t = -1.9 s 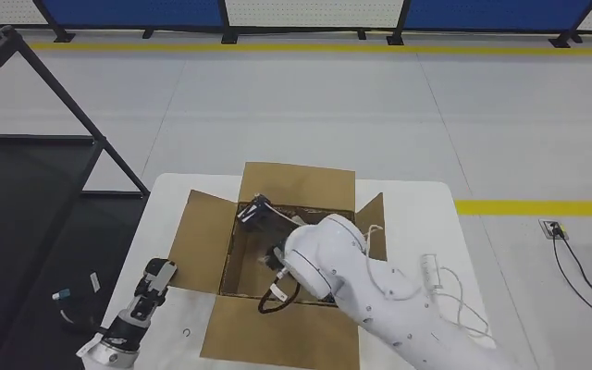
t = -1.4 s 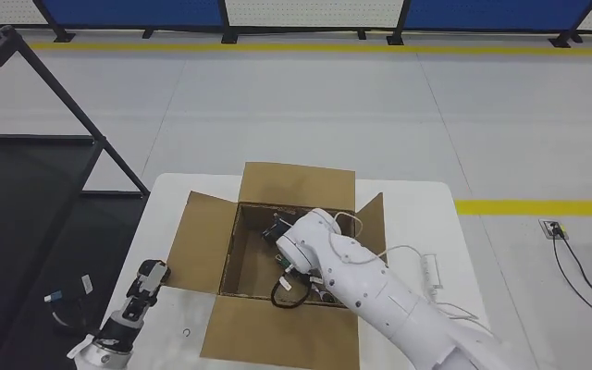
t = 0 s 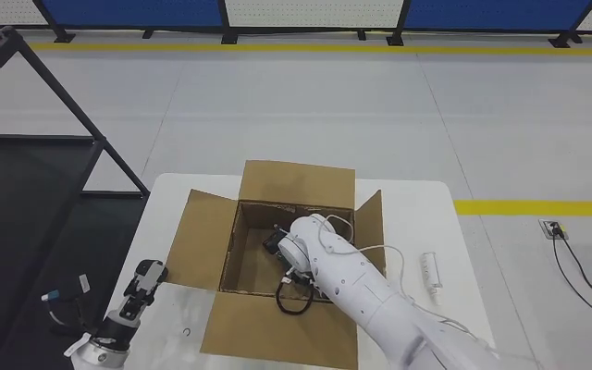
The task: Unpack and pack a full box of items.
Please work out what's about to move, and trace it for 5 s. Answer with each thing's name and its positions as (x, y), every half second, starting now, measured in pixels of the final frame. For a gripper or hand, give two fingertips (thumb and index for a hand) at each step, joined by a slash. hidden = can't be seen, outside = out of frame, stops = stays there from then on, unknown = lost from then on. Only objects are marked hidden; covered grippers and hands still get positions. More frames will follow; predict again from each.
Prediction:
green-handled ratchet wrench: hidden hidden (304, 277) (299, 265) (298, 243) (363, 210) (434, 218) (426, 269) (416, 282) (410, 289) (410, 289)
robot's left gripper: (155, 263)/(158, 264) (156, 263)/(160, 266) (156, 263)/(161, 265) (157, 262)/(162, 264) (166, 260)/(172, 264) (176, 259)/(185, 263) (188, 253)/(201, 259) (193, 253)/(209, 258) (194, 253)/(210, 258) (192, 253)/(208, 258) (191, 255)/(207, 261)
robot's right gripper: (301, 282)/(313, 270) (298, 279)/(310, 266) (304, 281)/(314, 272) (297, 266)/(299, 264) (277, 250)/(281, 246) (357, 194)/(364, 192) (443, 227)/(449, 227) (421, 269)/(425, 269) (410, 283)/(414, 283) (403, 288)/(412, 288) (399, 277)/(421, 277)

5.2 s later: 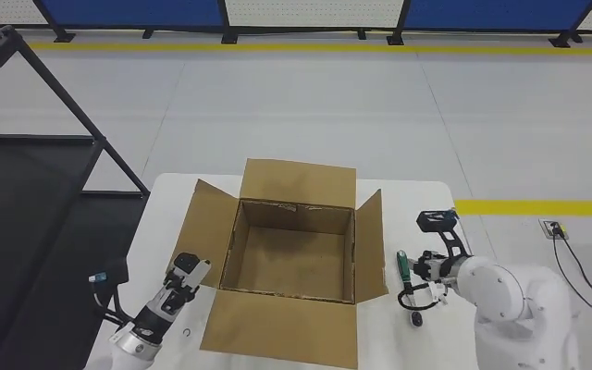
robot's right gripper: (404, 263)/(425, 262) (360, 256)/(361, 256) (343, 260)/(344, 260) (350, 255)/(350, 255) (378, 255)/(379, 255) (363, 255)/(363, 255) (378, 247)/(379, 247) (413, 256)/(422, 256) (409, 282)/(430, 280) (402, 288)/(422, 286) (399, 289)/(414, 287)

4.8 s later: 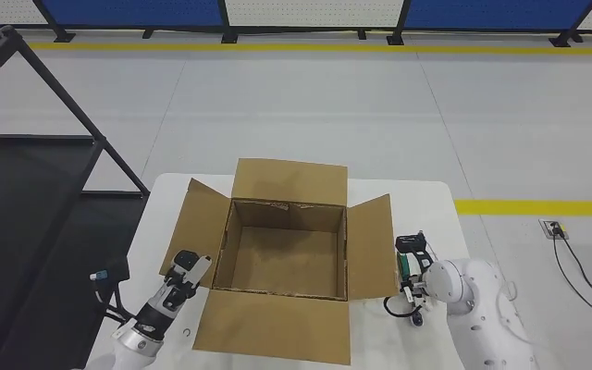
green-handled ratchet wrench: (410, 289) (412, 275) (407, 218) (345, 206) (284, 207) hidden hidden (297, 262) hidden hidden (297, 262)
robot's left gripper: (191, 254)/(207, 259) (190, 254)/(206, 259) (184, 254)/(197, 259) (170, 259)/(179, 264) (165, 262)/(173, 266) (161, 264)/(168, 268) (161, 264)/(168, 268) (161, 264)/(168, 267) (165, 264)/(173, 268) (171, 260)/(180, 266) (177, 261)/(187, 266)
robot's right gripper: (399, 288)/(417, 286) (407, 279)/(408, 279) (409, 216)/(411, 216) (315, 206)/(317, 205) (276, 218)/(277, 217) (261, 237)/(262, 236) (291, 249)/(292, 248) (292, 262)/(300, 255) (277, 253)/(292, 241) (265, 250)/(284, 233) (325, 227)/(378, 206)

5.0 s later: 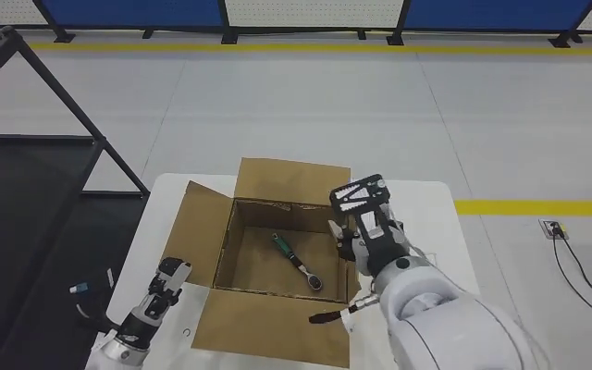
small white bottle: (432, 278) (432, 278) (432, 278) (435, 278) (426, 253) (388, 228) (310, 225) (267, 244) hidden hidden hidden
robot's left gripper: (177, 261)/(187, 266) (184, 255)/(196, 260) (188, 255)/(204, 261) (191, 256)/(207, 261) (188, 258)/(204, 262) (181, 260)/(195, 264) (173, 265)/(183, 270) (165, 269)/(172, 274) (165, 271)/(171, 278) (166, 271)/(173, 277) (167, 269)/(175, 274)
robot's right gripper: (325, 227)/(378, 206) (416, 241)/(484, 241) (425, 258)/(479, 262) (426, 272)/(457, 273) (429, 266)/(440, 266) (380, 216)/(393, 212) (279, 229)/(292, 218) (258, 251)/(266, 239) (282, 243)/(290, 234) (297, 246)/(305, 238) (298, 249)/(309, 239)

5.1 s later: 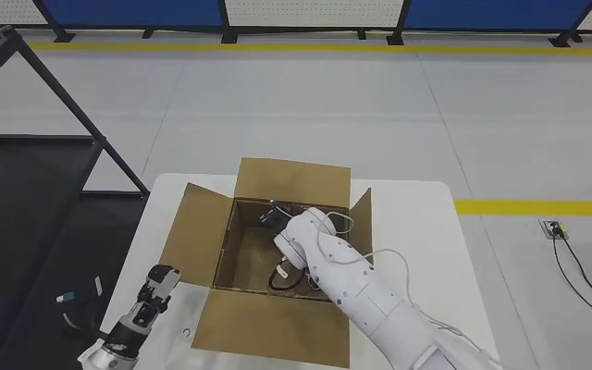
robot's left gripper: (167, 268)/(176, 273) (170, 265)/(180, 271) (152, 259)/(160, 270) (113, 263)/(116, 295) (111, 254)/(118, 269) (153, 248)/(167, 250) (197, 248)/(197, 248) (239, 250)/(239, 250) (259, 246)/(259, 246) (262, 246)/(262, 246) (253, 232)/(254, 232)
robot's right gripper: (297, 250)/(309, 238) (293, 252)/(310, 235) (284, 247)/(304, 227) (258, 264)/(307, 220) (255, 255)/(308, 213) (354, 208)/(359, 207) (364, 228)/(365, 228) (329, 234)/(329, 234) (310, 242)/(310, 242) (310, 246)/(310, 245) (336, 216)/(337, 216)

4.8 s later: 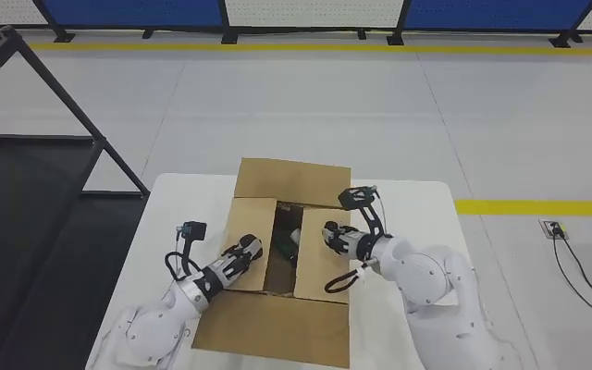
robot's left gripper: (260, 239)/(261, 239) (222, 231)/(235, 243) (198, 240)/(216, 263) (194, 277)/(206, 298) (190, 320)/(199, 344) (208, 330)/(202, 357) (212, 292)/(203, 311) (226, 259)/(230, 262) (231, 254)/(240, 256) (238, 249)/(257, 250) (230, 237)/(244, 232)
robot's right gripper: (320, 232)/(321, 232) (346, 203)/(360, 205) (341, 202)/(373, 208) (335, 176)/(355, 193) (337, 163)/(349, 178) (330, 165)/(344, 173) (324, 177)/(343, 177) (310, 196)/(334, 199) (309, 199)/(335, 206) (319, 197)/(333, 231) (321, 211)/(332, 240)

